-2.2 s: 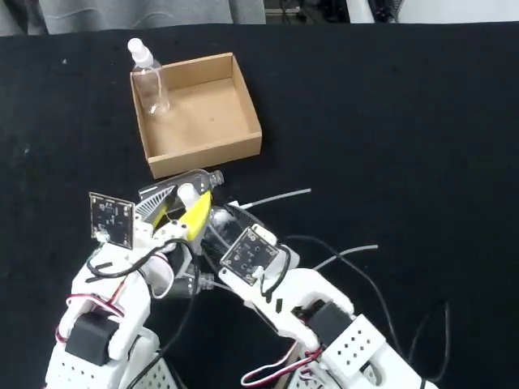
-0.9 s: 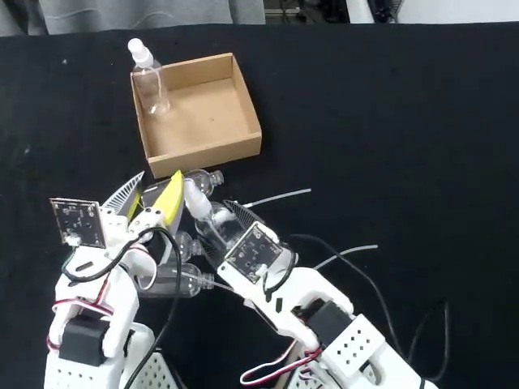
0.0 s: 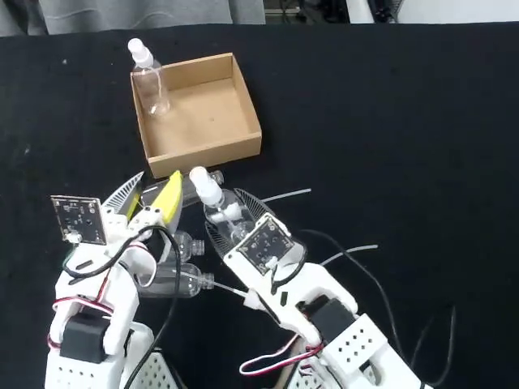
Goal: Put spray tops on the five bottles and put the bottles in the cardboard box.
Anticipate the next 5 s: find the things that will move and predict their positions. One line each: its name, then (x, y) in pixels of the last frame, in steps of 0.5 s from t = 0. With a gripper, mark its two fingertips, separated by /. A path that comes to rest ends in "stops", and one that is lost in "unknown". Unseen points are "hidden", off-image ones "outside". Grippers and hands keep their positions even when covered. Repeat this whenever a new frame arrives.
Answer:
clear bottle with white spray top: (223, 209) (221, 209) (209, 215) (204, 213) (203, 216) (203, 217) (207, 216) (221, 209) (229, 210) (239, 210) (249, 211)
left gripper: (144, 172)/(178, 171) (148, 173)/(182, 172) (152, 170)/(186, 172) (161, 173)/(195, 177) (170, 176)/(204, 183) (169, 178)/(197, 183) (144, 169)/(169, 170) (93, 165)/(118, 160) (71, 176)/(95, 168) (71, 189)/(94, 180) (71, 202)/(93, 193)
right gripper: (205, 221)/(234, 189) (201, 221)/(231, 191) (186, 226)/(216, 191) (186, 226)/(216, 192) (186, 226)/(216, 192) (186, 226)/(216, 192) (188, 228)/(219, 194) (203, 221)/(234, 189) (208, 222)/(240, 191) (215, 222)/(248, 191) (222, 221)/(256, 192)

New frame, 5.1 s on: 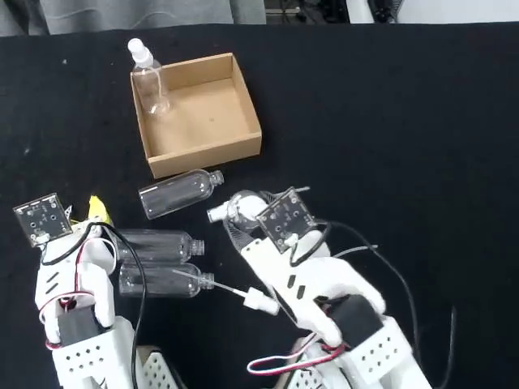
clear bottle with white spray top: (251, 211) (263, 185) (233, 137) (198, 103) (180, 92) (174, 92) (170, 94) (168, 95) (168, 97) (166, 99) (164, 101)
right gripper: (224, 221)/(259, 192) (231, 191)/(276, 154) (205, 148)/(245, 115) (178, 121)/(212, 95) (164, 113)/(196, 93) (158, 114)/(190, 95) (156, 115)/(187, 98) (155, 117)/(187, 99) (155, 119)/(187, 101) (153, 121)/(185, 103) (151, 123)/(184, 107)

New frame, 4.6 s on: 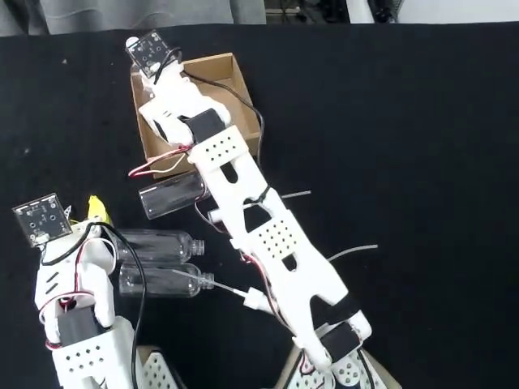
left gripper: (71, 206)/(92, 195) (71, 206)/(92, 195) (71, 206)/(92, 195) (71, 206)/(92, 195) (71, 206)/(92, 195) (71, 206)/(92, 195) (63, 209)/(84, 198) (44, 217)/(64, 203) (24, 225)/(43, 209) (16, 228)/(35, 211) (16, 228)/(35, 211)
right gripper: (153, 121)/(185, 104) (151, 124)/(183, 107) (149, 124)/(184, 107) (149, 121)/(188, 102) (149, 117)/(192, 97) (161, 130)/(204, 108) (170, 161)/(209, 135) (162, 201)/(191, 169) (154, 242)/(173, 203) (151, 261)/(165, 220) (152, 265)/(164, 225)

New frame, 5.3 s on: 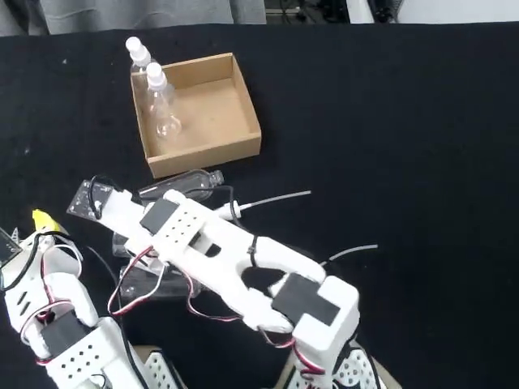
clear plastic bottle: (155, 246) (155, 247) (161, 241) (163, 237) (165, 233) (189, 210) (249, 191) (302, 186) (313, 192) (325, 197) (331, 194)
right gripper: (152, 268)/(164, 229) (152, 267)/(163, 231) (157, 259)/(168, 225) (158, 255)/(170, 220) (159, 251)/(172, 215) (179, 226)/(198, 194) (231, 199)/(262, 177) (284, 189)/(319, 180) (298, 186)/(331, 189) (312, 183)/(343, 198) (319, 179)/(347, 200)

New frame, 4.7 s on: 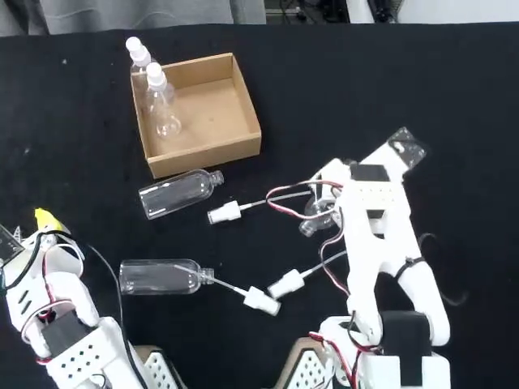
right gripper: (318, 182)/(348, 201) (319, 178)/(347, 200) (324, 176)/(349, 201) (325, 172)/(353, 201) (324, 168)/(361, 195) (323, 169)/(368, 186) (325, 177)/(374, 175) (338, 190)/(375, 165) (345, 195)/(373, 162) (345, 205)/(365, 170) (344, 215)/(355, 181)

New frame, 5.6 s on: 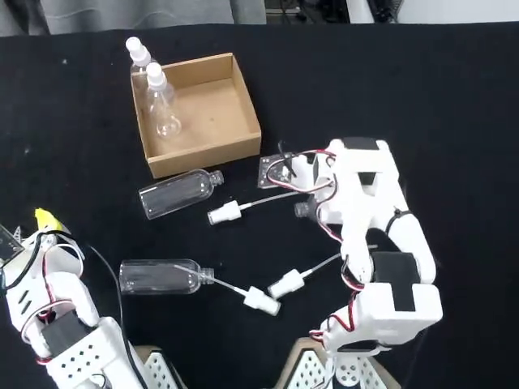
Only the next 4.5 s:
clear plastic bottle: (337, 210) (337, 210) (337, 210) (337, 212) (336, 216) (340, 221) (343, 217) (340, 210) (319, 199) (319, 193)
right gripper: (343, 228)/(344, 193) (343, 228)/(344, 193) (342, 228)/(345, 193) (340, 230)/(346, 195) (340, 234)/(347, 199) (342, 239)/(349, 204) (342, 236)/(352, 200) (334, 229)/(353, 194) (306, 214)/(337, 189) (300, 202)/(339, 186)

